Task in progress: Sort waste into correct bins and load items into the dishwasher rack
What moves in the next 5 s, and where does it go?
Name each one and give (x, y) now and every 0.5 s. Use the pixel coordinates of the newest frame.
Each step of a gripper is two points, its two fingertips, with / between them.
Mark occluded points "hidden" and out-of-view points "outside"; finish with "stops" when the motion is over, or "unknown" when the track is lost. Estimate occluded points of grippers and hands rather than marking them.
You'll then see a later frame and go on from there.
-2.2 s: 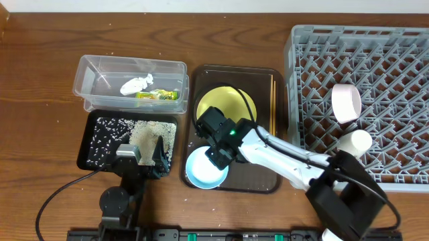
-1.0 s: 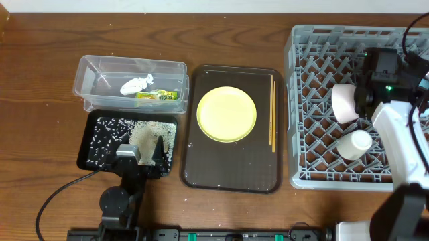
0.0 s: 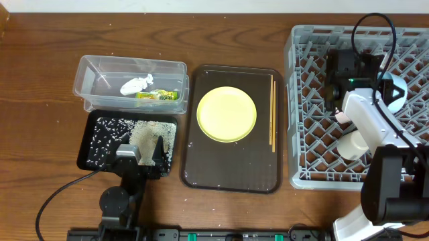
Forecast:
light blue bowl: (393, 92) (402, 96) (385, 101) (383, 102) (383, 102) (383, 102) (383, 102) hidden (383, 102) stops
yellow plate: (227, 114) (227, 114) (227, 114) (227, 114) (227, 114) (226, 120) (322, 47) (395, 27) (380, 46) (366, 55) (365, 54)
right gripper: (404, 94)/(400, 88) (412, 96)/(408, 91) (382, 100)/(391, 87) (272, 110)/(283, 108) (240, 126)/(249, 126) (247, 116)/(252, 118) (338, 62)/(343, 65) (402, 39)/(408, 42) (380, 49)/(389, 47) (327, 72)/(341, 65) (258, 112)/(271, 111)

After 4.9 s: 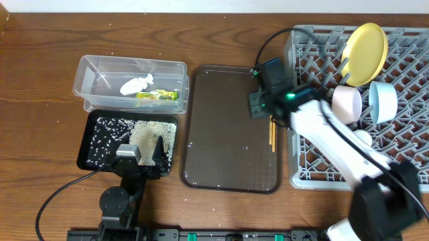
wooden chopstick: (271, 110) (271, 110) (271, 110) (269, 110) (263, 111) (306, 81) (306, 112) (304, 120) stops
wooden chopstick: (274, 116) (274, 116) (274, 116) (277, 116) (265, 123) (265, 123) (265, 123) (277, 109) (292, 91) (306, 74) (304, 99)
right gripper: (257, 111)/(271, 110) (260, 116)/(273, 115) (261, 114)/(275, 113) (264, 115)/(274, 115) (260, 114)/(266, 114) (303, 90)/(308, 91) (275, 102)/(284, 101) (277, 100)/(285, 99) (290, 92)/(297, 92) (304, 85)/(309, 84) (297, 95)/(311, 93)

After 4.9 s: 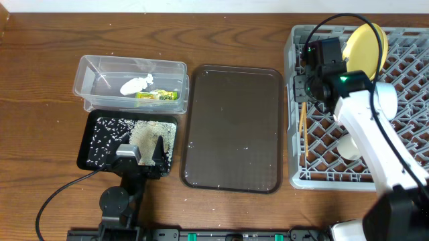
wooden chopstick: (304, 96) (304, 115) stops
right gripper: (301, 91)/(312, 91) (274, 122)/(310, 105) (299, 143)/(345, 122) (318, 144)/(365, 136) (316, 140)/(359, 137) (313, 139)/(354, 136) stops

